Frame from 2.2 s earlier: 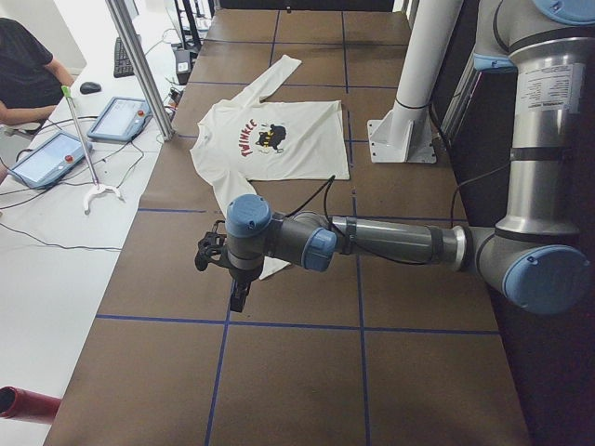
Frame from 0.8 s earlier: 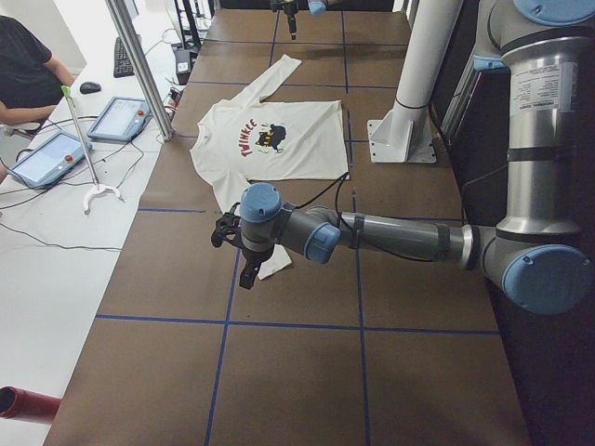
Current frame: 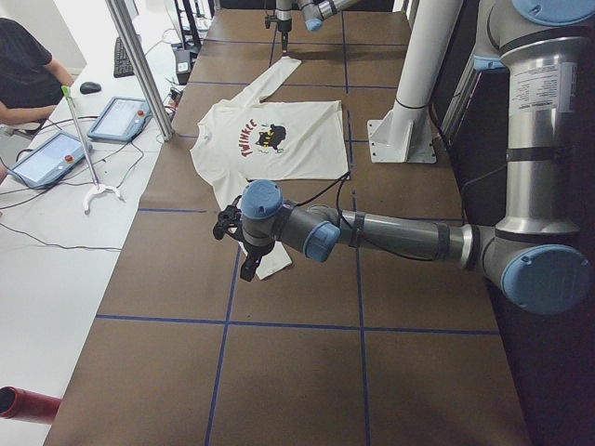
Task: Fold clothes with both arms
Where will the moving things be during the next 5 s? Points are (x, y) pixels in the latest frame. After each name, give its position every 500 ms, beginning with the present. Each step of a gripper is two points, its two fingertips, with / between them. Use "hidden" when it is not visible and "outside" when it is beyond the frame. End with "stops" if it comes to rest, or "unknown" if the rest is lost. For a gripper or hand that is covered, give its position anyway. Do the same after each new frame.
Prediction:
robot's right gripper: (285, 56)/(285, 49) (286, 59)/(286, 57) (283, 62)/(283, 62) (283, 66)/(283, 66) (280, 57)/(282, 54) (280, 55)/(282, 51) (281, 56)/(283, 53) (283, 58)/(284, 55) (287, 57)/(287, 57) (276, 63)/(276, 63) (255, 87)/(255, 87)

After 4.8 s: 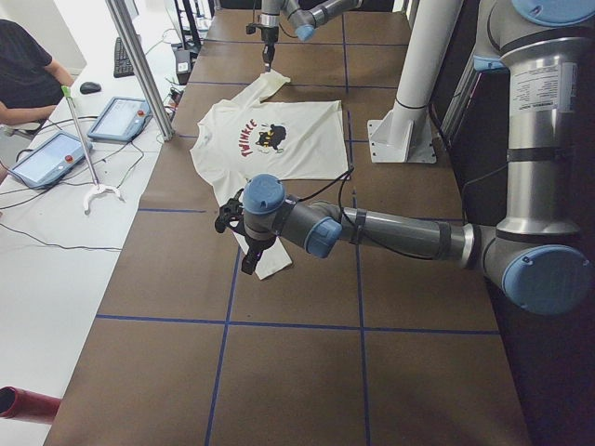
robot's left gripper: (252, 269)/(266, 242) (253, 266)/(267, 239) (255, 262)/(270, 235) (262, 257)/(276, 231) (252, 280)/(260, 255) (251, 288)/(257, 268) (255, 283)/(260, 268) (260, 266)/(260, 266) (264, 202)/(264, 201) (265, 115)/(265, 115) (268, 93)/(268, 92)
robot's right gripper: (266, 74)/(266, 74) (248, 114)/(248, 114) (259, 157)/(261, 154) (247, 140)/(254, 134) (245, 91)/(252, 86) (250, 80)/(256, 76) (251, 78)/(257, 74) (253, 76)/(258, 72) (257, 67)/(262, 64) (260, 42)/(264, 40) (262, 35)/(265, 33)

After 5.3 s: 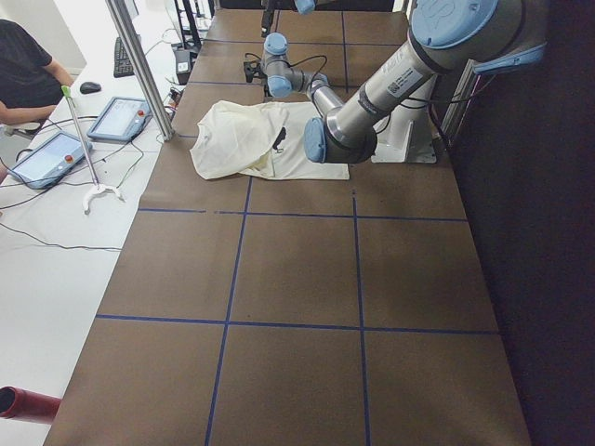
robot's left gripper: (266, 100)/(264, 88) (270, 114)/(269, 99) (280, 138)/(280, 125) (281, 145)/(280, 131) (281, 144)/(280, 130) (281, 145)/(280, 130) (281, 146)/(280, 131) (281, 144)/(280, 129) (282, 144)/(281, 128) (285, 146)/(282, 131) (326, 168)/(321, 154)
robot's right gripper: (263, 37)/(267, 34) (284, 72)/(290, 68) (326, 101)/(332, 95) (337, 105)/(344, 97) (332, 106)/(339, 98) (331, 106)/(338, 98) (331, 106)/(338, 98) (330, 106)/(337, 99) (332, 104)/(335, 101) (334, 100)/(334, 100) (333, 96)/(333, 96)

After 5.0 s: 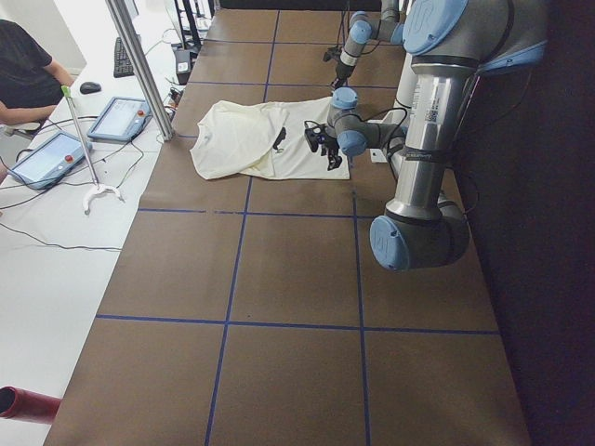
cream long-sleeve printed shirt: (269, 139) (269, 139) (269, 139) (269, 139) (269, 139) (269, 139) (271, 138) (274, 136) (268, 137) (260, 138) (256, 138)
robot's left gripper: (329, 169)/(323, 155) (351, 176)/(344, 164) (354, 179)/(347, 168) (353, 182)/(347, 171) (347, 175)/(347, 174) (343, 167)/(343, 166) (344, 152)/(343, 151) (354, 127)/(354, 127) (295, 132)/(295, 131) (246, 149)/(246, 148) (227, 162)/(227, 162)
robot's right gripper: (333, 96)/(333, 96) (331, 95)/(331, 95) (331, 95)/(331, 95) (331, 95)/(331, 95) (331, 95)/(331, 94) (331, 95)/(331, 94) (333, 89)/(333, 89) (339, 72)/(340, 72) (292, 77)/(293, 77) (256, 82)/(256, 82) (238, 90)/(238, 90)

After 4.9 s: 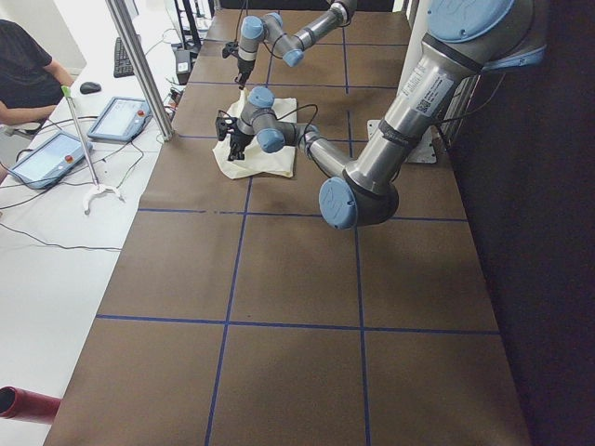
cream long-sleeve printed shirt: (257, 138) (256, 138) (256, 138) (256, 138) (263, 135) (278, 128) (294, 121) (302, 118) (309, 117) (315, 116) (315, 116)
robot's left gripper: (229, 161)/(229, 161) (224, 160)/(224, 152) (232, 159)/(232, 148) (233, 159)/(232, 148) (233, 159)/(232, 148) (233, 158)/(232, 147) (236, 157)/(235, 145) (260, 144)/(259, 131) (302, 142)/(299, 130) (310, 154)/(306, 144) (304, 157)/(300, 147)
robot's right gripper: (240, 89)/(240, 89) (237, 91)/(240, 87) (268, 89)/(277, 82) (282, 100)/(292, 93) (285, 101)/(291, 97) (290, 98)/(290, 98) (324, 79)/(324, 79) (367, 83)/(367, 82) (345, 81)/(351, 76) (319, 78)/(327, 73) (316, 79)/(324, 73)

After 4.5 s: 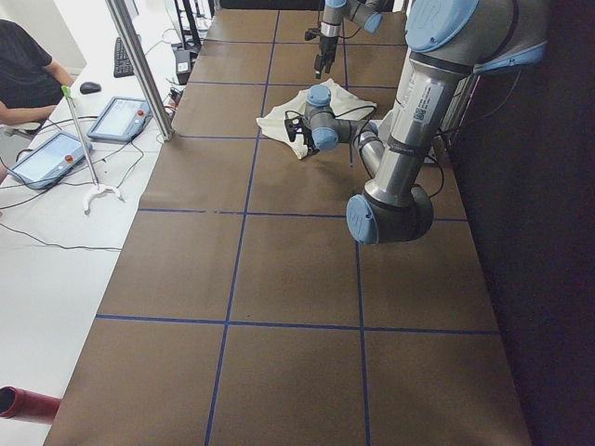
cream long-sleeve printed shirt: (315, 116) (315, 116) (314, 117) (298, 127) (282, 136) (272, 142) stops
robot's left gripper: (310, 154)/(306, 144) (304, 157)/(300, 147) (300, 156)/(298, 152) (272, 153)/(272, 152) (222, 145)/(221, 144) (226, 138)/(225, 130) (235, 141)/(234, 132) stops
robot's right gripper: (319, 78)/(327, 73) (316, 79)/(324, 73) (315, 79)/(324, 73) (315, 79)/(323, 74) (311, 84)/(320, 79) (305, 96)/(314, 91) (302, 114)/(313, 109) (305, 118)/(316, 112) (312, 122)/(322, 116) (315, 124)/(324, 117) (317, 124)/(323, 119)

